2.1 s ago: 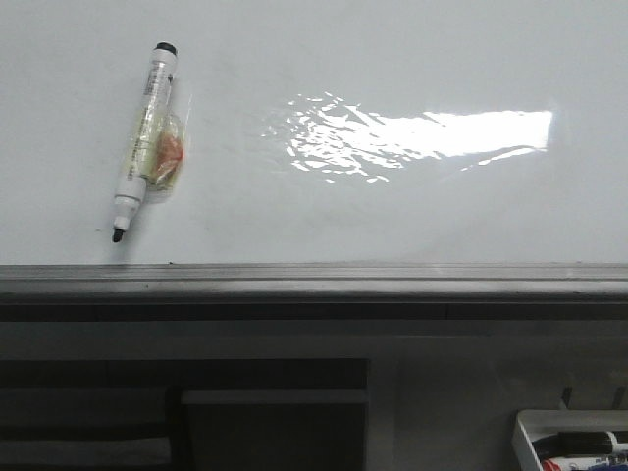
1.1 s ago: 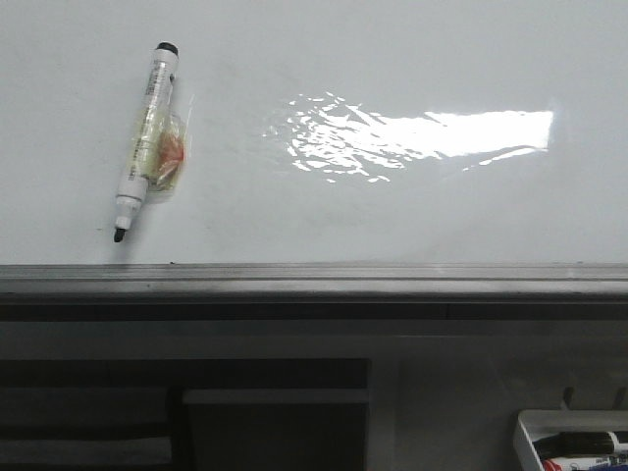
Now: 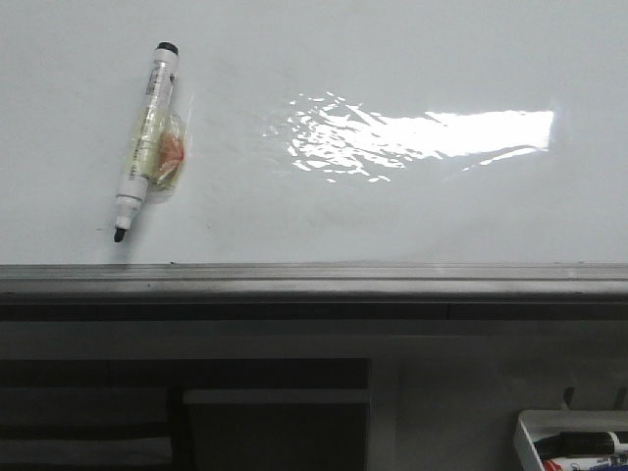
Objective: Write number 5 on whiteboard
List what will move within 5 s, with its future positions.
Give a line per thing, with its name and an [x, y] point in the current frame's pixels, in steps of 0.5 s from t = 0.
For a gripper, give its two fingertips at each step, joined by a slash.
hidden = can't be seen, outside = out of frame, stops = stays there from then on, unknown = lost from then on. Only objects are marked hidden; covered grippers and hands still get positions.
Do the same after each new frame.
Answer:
white marker with taped red magnet: [143, 140] [143, 140] [143, 140] [143, 140] [143, 140] [143, 140] [145, 140] [176, 130] [269, 94] [284, 96] [283, 98]
left gripper: outside outside outside outside outside [141, 138]/[109, 122] [177, 199]/[126, 173] [179, 204]/[153, 183] [248, 192]/[218, 149] [261, 203]/[232, 153] [267, 212]/[235, 150]
right gripper: outside outside outside outside outside outside outside outside [524, 111]/[568, 119] [319, 43]/[382, 58] [288, 40]/[345, 53]

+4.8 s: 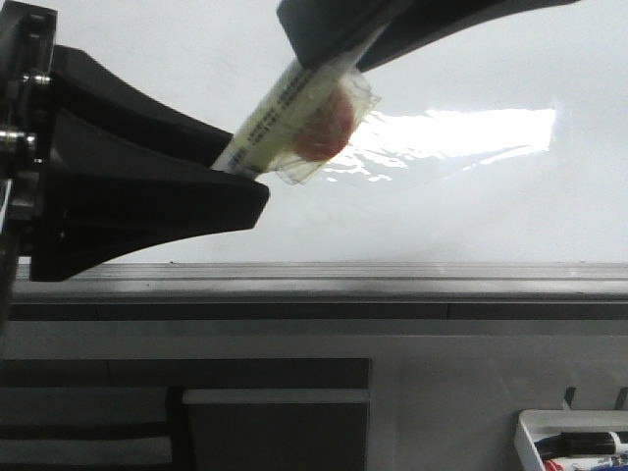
white marker with taped red magnet: [286, 98] [280, 98] [292, 92] [305, 86] [318, 80] [312, 48] [306, 15] [296, 16] [335, 14] [363, 4] [269, 20]
left gripper: [263, 206]/[234, 155] [272, 222]/[237, 143] [208, 150]/[179, 96] [144, 78]/[122, 48] [80, 6]/[65, 0] [80, 10]/[65, 0] [80, 13]/[65, 0] [80, 16]/[65, 0] [80, 17]/[65, 0] [91, 3]/[74, 0] [230, 88]/[169, 40]
right gripper: [291, 38]/[349, 52] [284, 43]/[339, 55] [294, 40]/[342, 49] [305, 36]/[345, 44] [315, 32]/[347, 38] [311, 17]/[343, 21] [307, 2]/[339, 3] [297, 0]/[330, 0] [336, 0]/[369, 0] [364, 0]/[396, 0] [265, 0]/[311, 0]

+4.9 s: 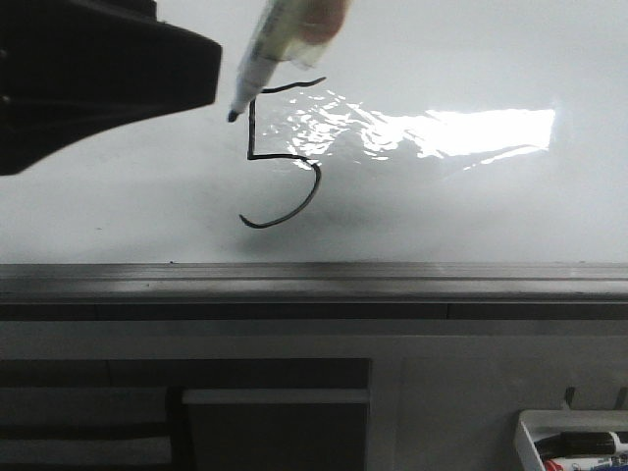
white marker with taped red magnet: [277, 15] [238, 39] [244, 41] [193, 80] [106, 128] [113, 127] [119, 126] stops
left gripper: [219, 74]/[157, 27] [276, 146]/[219, 90] [262, 141]/[226, 105] [214, 159]/[177, 136] [133, 185]/[108, 91] [145, 164]/[106, 72] [157, 143]/[104, 52] outside outside outside outside
right gripper: [273, 0]/[317, 0] [234, 0]/[286, 0] [237, 0]/[306, 0] outside outside outside outside outside outside outside outside

